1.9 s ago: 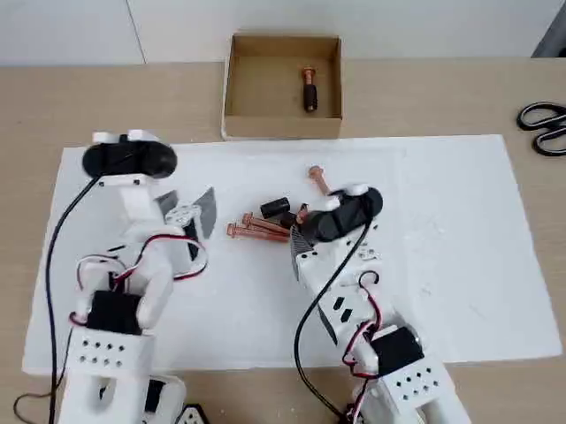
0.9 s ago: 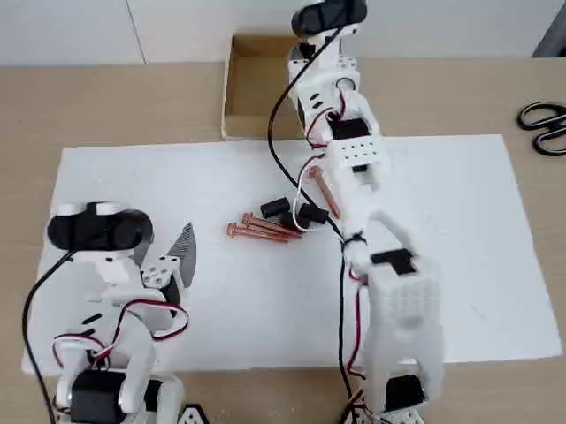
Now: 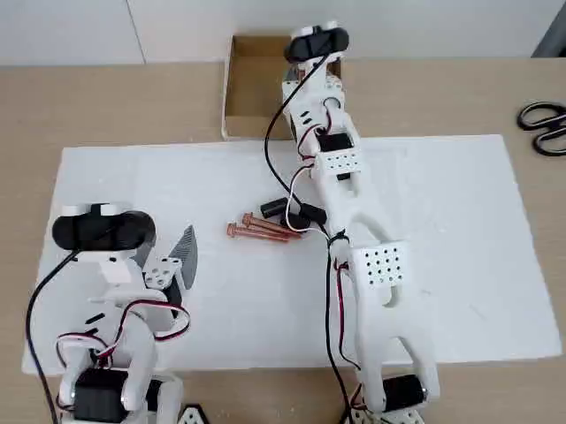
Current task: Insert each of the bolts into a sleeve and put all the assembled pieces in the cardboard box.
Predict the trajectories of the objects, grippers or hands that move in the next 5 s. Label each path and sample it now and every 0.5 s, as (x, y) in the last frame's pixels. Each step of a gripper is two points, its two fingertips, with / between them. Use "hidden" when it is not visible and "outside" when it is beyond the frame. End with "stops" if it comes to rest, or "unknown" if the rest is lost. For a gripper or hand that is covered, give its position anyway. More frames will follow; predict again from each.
copper bolt with black sleeve: (302, 85) (286, 92) (282, 93) (283, 92) (284, 92) (284, 92) hidden (284, 92) stops
left gripper: (153, 230)/(192, 224) (153, 230)/(192, 224) (153, 230)/(192, 224) (153, 229)/(191, 224) (158, 237)/(194, 231) (136, 236)/(169, 226) (102, 238)/(134, 222) (94, 246)/(126, 228) (99, 252)/(130, 235) stops
right gripper: (294, 67)/(310, 65) (291, 48)/(324, 44) (346, 44)/(380, 44) (346, 79)/(380, 79) (328, 120)/(361, 116) (285, 169)/(314, 155) (281, 186)/(307, 167) (291, 210)/(311, 186) (295, 221)/(312, 196) (301, 223)/(317, 201) (301, 224)/(317, 205)

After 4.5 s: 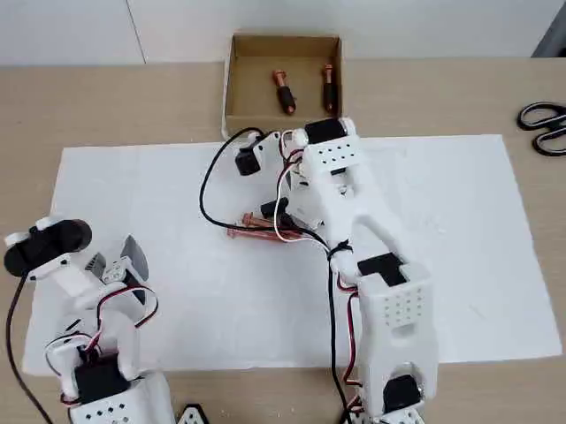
left gripper: (99, 252)/(130, 234) (100, 253)/(131, 236) (100, 253)/(132, 237) (99, 249)/(130, 232) (123, 245)/(155, 231) (150, 241)/(184, 233) (156, 240)/(190, 233) (158, 243)/(191, 236) (159, 245)/(192, 238) (159, 245)/(192, 238) (161, 209)/(197, 203)
right gripper: (301, 223)/(317, 201) (301, 224)/(317, 205) (303, 223)/(315, 206) (305, 211)/(317, 195) (334, 217)/(345, 200) (357, 234)/(366, 216) (361, 238)/(370, 220) (357, 234)/(367, 216) (357, 230)/(368, 214) (363, 230)/(373, 213) (382, 206)/(394, 189)

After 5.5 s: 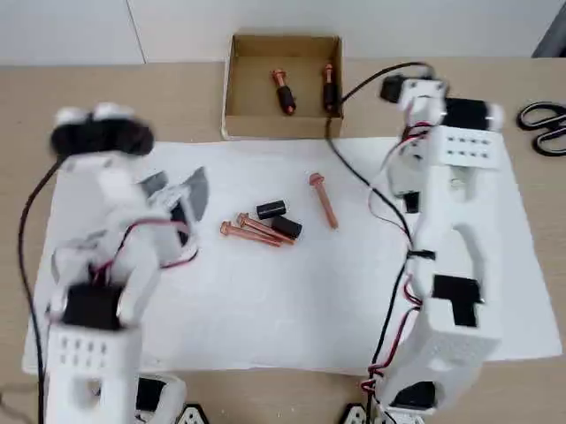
copper bolt: (324, 200) (324, 200) (324, 200) (324, 200) (324, 200) (316, 196) (310, 163) (275, 107) (217, 55) (174, 120) (180, 138)
black sleeve: hidden hidden hidden hidden hidden hidden hidden hidden hidden (407, 204) (388, 189)
left gripper: (164, 171)/(203, 167) (258, 171)/(291, 168) (302, 182)/(330, 180) (305, 187)/(333, 185) (305, 192)/(333, 188) (309, 187)/(320, 185) (303, 151)/(316, 150) (269, 91)/(283, 91) (210, 37)/(226, 36) (166, 103)/(182, 102) (174, 125)/(188, 124)
right gripper: (403, 180)/(416, 164) (457, 191)/(472, 176) (468, 208)/(483, 194) (468, 209)/(483, 195) (468, 209)/(483, 195) (468, 209)/(483, 195) (460, 206)/(475, 192) (432, 193)/(449, 181) (391, 174)/(413, 166) (395, 205)/(418, 196) (378, 193)/(399, 185)

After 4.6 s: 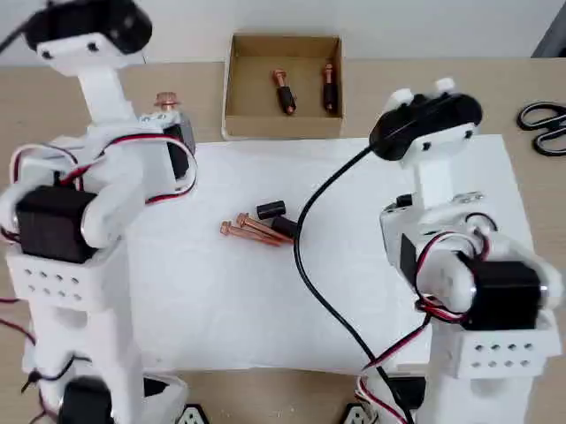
copper bolt: (168, 129) (182, 140) (192, 154) (194, 152) (208, 153) (223, 155) (239, 159) (256, 161) (272, 159) (249, 171) (185, 204)
black sleeve: (407, 204) (385, 186) (333, 196) hidden hidden (321, 222) stops
left gripper: (160, 112)/(176, 110) (176, 127)/(190, 126) (186, 142)/(199, 141) (187, 141)/(201, 140) (203, 143)/(216, 142) (218, 145)/(231, 144) (234, 150)/(247, 150) (252, 153)/(265, 153) (268, 149)/(282, 150) (243, 161)/(258, 162) (180, 191)/(193, 191)
right gripper: (395, 209)/(419, 201) (375, 190)/(396, 183) (323, 201)/(342, 191) (316, 216)/(334, 205) (312, 217)/(332, 207) (309, 218)/(330, 208) (307, 219)/(328, 209) stops

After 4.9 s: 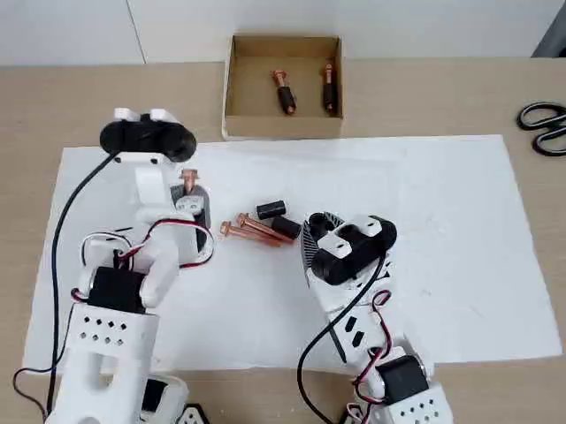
copper bolt: (188, 198) (173, 228) (172, 238) (181, 252) (181, 252) (181, 252) (181, 252) (182, 243) (182, 223) (190, 193) (213, 142)
left gripper: (183, 185)/(196, 185) (168, 214)/(180, 215) (169, 224)/(180, 225) (168, 225)/(189, 227) (170, 226)/(192, 228) (173, 232)/(196, 234) (175, 237)/(196, 240) (176, 231)/(195, 234) (178, 209)/(193, 211) (185, 179)/(198, 180) (206, 128)/(222, 129)

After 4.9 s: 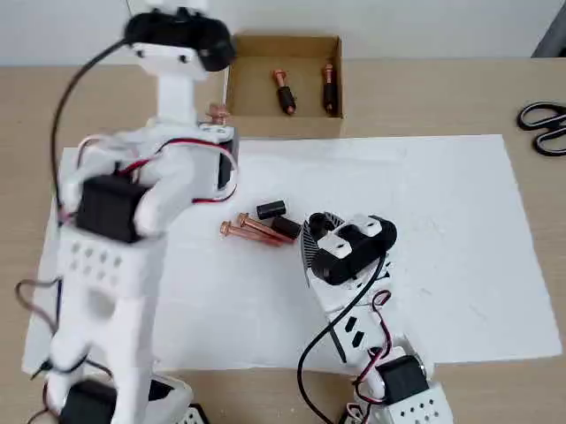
copper bolt: (217, 141) (200, 144) (232, 165) (257, 178) (266, 187) (272, 193) (278, 198) stops
black sleeve: (318, 225) (318, 225) (318, 230) (308, 237) (294, 240) stops
left gripper: (210, 126)/(225, 126) (190, 137)/(210, 139) (224, 160)/(241, 161) (248, 175)/(266, 176) (258, 183)/(275, 185) (264, 190)/(281, 192) (271, 195)/(287, 197) stops
right gripper: (307, 223)/(327, 213) (307, 223)/(327, 213) (306, 228)/(327, 219) (296, 236)/(317, 225) (282, 242)/(302, 230) stops

